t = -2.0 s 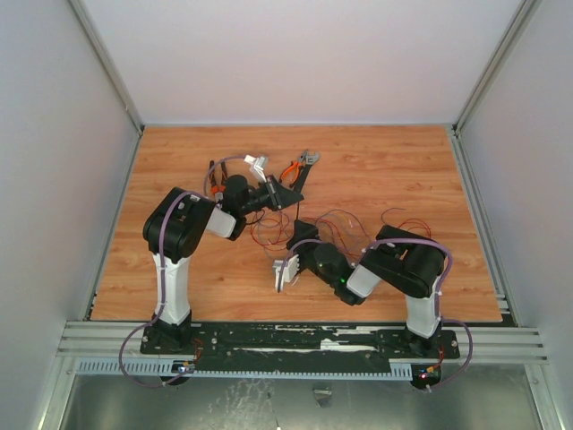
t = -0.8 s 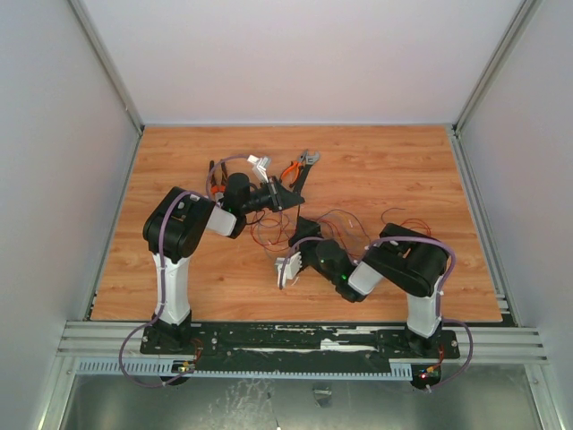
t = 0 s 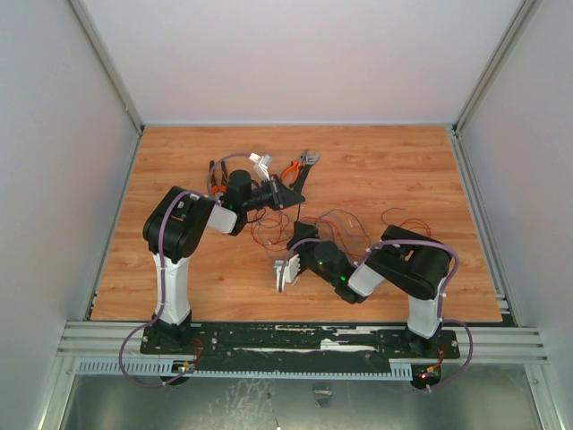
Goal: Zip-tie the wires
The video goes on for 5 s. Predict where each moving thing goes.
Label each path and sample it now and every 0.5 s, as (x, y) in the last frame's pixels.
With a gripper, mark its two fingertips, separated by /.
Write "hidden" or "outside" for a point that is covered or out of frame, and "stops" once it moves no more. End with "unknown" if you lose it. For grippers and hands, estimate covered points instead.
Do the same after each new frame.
black zip tie: (298, 216) (297, 219) (296, 221) (296, 223) (296, 221) (298, 220) (298, 217) (298, 222) (300, 223) (301, 231) (301, 235)
bundle of red and grey wires: (329, 233) (329, 233) (329, 233) (329, 233) (329, 234) (331, 236) (333, 239) (334, 240) (335, 241) (335, 244) (336, 246)
left gripper: (305, 198)/(305, 200) (305, 199)/(305, 201) (305, 199)/(305, 201) (305, 200)/(305, 201) (304, 198)/(304, 200) (304, 197)/(304, 199) (306, 192)/(306, 194) (301, 199)/(301, 201) (304, 198)/(304, 200) (304, 207)/(304, 209) (303, 212)/(303, 214)
right gripper: (295, 222)/(296, 221) (289, 230)/(291, 229) (287, 237)/(289, 236) (288, 244)/(290, 243) (288, 243)/(289, 241) (295, 236)/(295, 235) (299, 232)/(299, 230) (304, 235)/(304, 233) (305, 236)/(305, 235) (305, 242)/(305, 240) (305, 245)/(305, 243)

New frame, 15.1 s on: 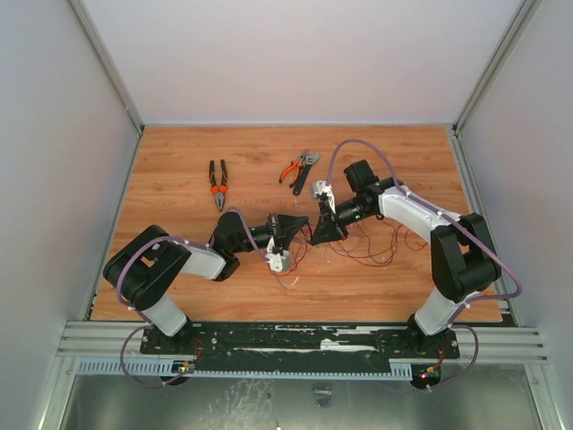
right gripper: (311, 245)/(311, 243) (309, 243)/(309, 241) (307, 236)/(307, 234) (307, 234)/(307, 232) (308, 235)/(308, 234) (309, 237)/(309, 235) (311, 237)/(311, 230) (312, 230)/(314, 213) (308, 222)/(310, 209) (306, 223)/(307, 217) (303, 219)/(303, 217)

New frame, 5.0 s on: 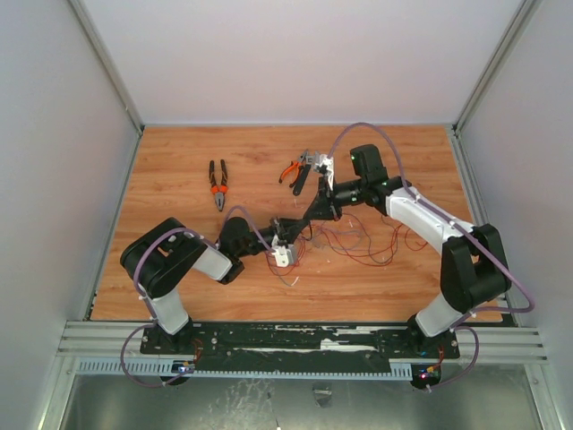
black zip tie: (310, 228) (307, 218) (305, 209) (306, 204) (308, 207) (310, 211) (309, 203) (307, 202) (307, 202) (308, 197) (305, 194)
left gripper: (309, 220)/(309, 222) (307, 213)/(307, 214) (308, 213)/(308, 215) (309, 215)/(310, 218) (306, 216)/(309, 224) (290, 203)/(299, 215) (287, 189)/(301, 201) (302, 198)/(310, 208) (308, 200)/(311, 206) (312, 201)/(312, 203) (315, 206)/(315, 208)
right gripper: (303, 219)/(303, 217) (298, 204)/(298, 202) (295, 191)/(295, 189) (296, 182)/(296, 180) (301, 187)/(301, 185) (303, 191)/(303, 189) (300, 185)/(300, 183) (297, 185)/(297, 183) (298, 185)/(298, 183) (299, 181)/(299, 179) (299, 177)/(299, 175)

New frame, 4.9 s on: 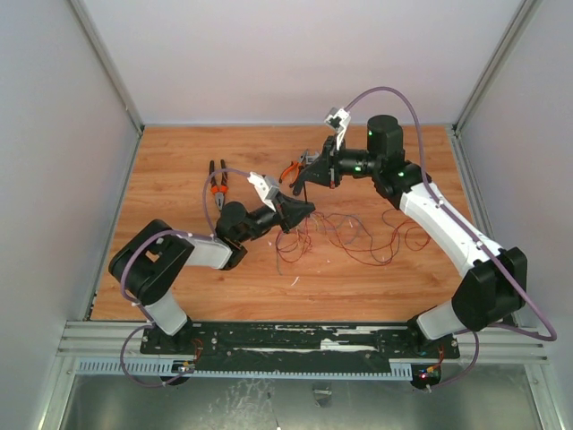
black zip tie: (305, 194) (305, 194) (303, 189) (304, 189) (304, 189) (303, 185) (294, 160) (293, 159) (293, 158) (292, 156) (284, 150)
bundle of red and grey wires: (342, 236) (342, 236) (340, 234) (339, 236) (339, 236) (339, 236) (335, 230) (333, 230) (332, 229) (331, 229) (327, 226)
left gripper: (315, 206)/(315, 208) (315, 205)/(315, 207) (314, 203)/(314, 205) (314, 210)/(314, 211) (315, 212)/(315, 213) (313, 213)/(313, 214) (309, 193)/(309, 195) (307, 193)/(307, 195) (306, 193)/(306, 195) (305, 191)/(305, 193) (298, 185)/(298, 186)
right gripper: (299, 177)/(299, 176) (299, 176)/(299, 175) (295, 171)/(295, 169) (294, 167)/(294, 165) (296, 163)/(298, 159) (318, 165)/(327, 150) (342, 194)/(355, 179) (319, 220)/(329, 205) (304, 230)/(311, 215) (301, 223)/(303, 220) (311, 220)/(312, 218)

